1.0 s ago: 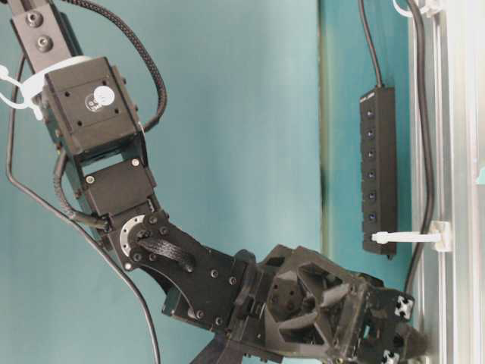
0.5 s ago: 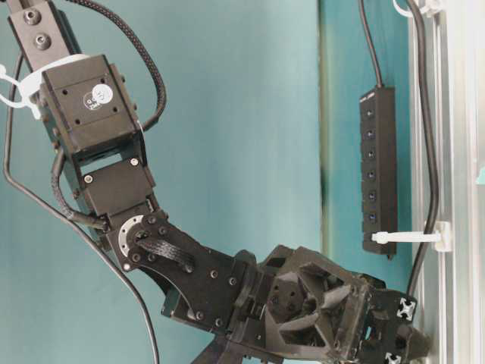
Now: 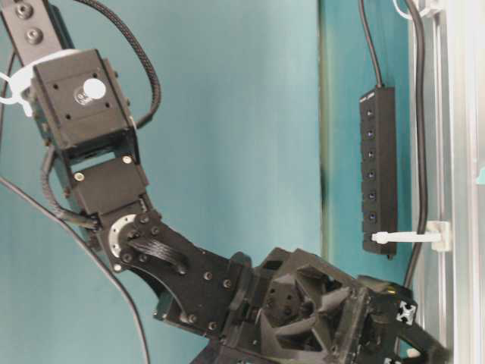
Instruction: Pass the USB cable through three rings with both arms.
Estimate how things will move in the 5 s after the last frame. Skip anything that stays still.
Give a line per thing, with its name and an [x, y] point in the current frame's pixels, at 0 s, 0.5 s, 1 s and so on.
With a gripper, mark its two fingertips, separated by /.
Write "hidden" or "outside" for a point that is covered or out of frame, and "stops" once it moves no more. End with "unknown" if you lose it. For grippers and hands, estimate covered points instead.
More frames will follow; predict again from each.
black USB cable: [422, 174] [426, 178] [433, 180] [439, 180] stops
black robot gripper: [450, 358]/[443, 353] [410, 346]/[405, 343] [360, 266]/[355, 265] [336, 213]/[331, 211] [237, 246]/[232, 243] [247, 204]/[244, 201] [261, 190]/[258, 188] [275, 175]/[272, 174] [279, 175]/[276, 174] [283, 181]/[280, 179] [289, 180]/[286, 178]

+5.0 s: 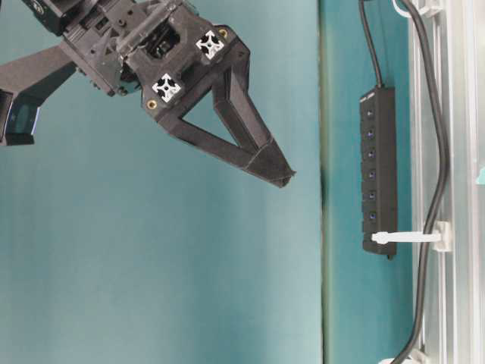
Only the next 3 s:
black robot gripper: [289, 180]/[286, 178] [290, 180]/[286, 178] [290, 181]/[287, 179] [240, 219]/[241, 215] [188, 241]/[195, 235] [158, 196]/[172, 189] [202, 132]/[208, 124]

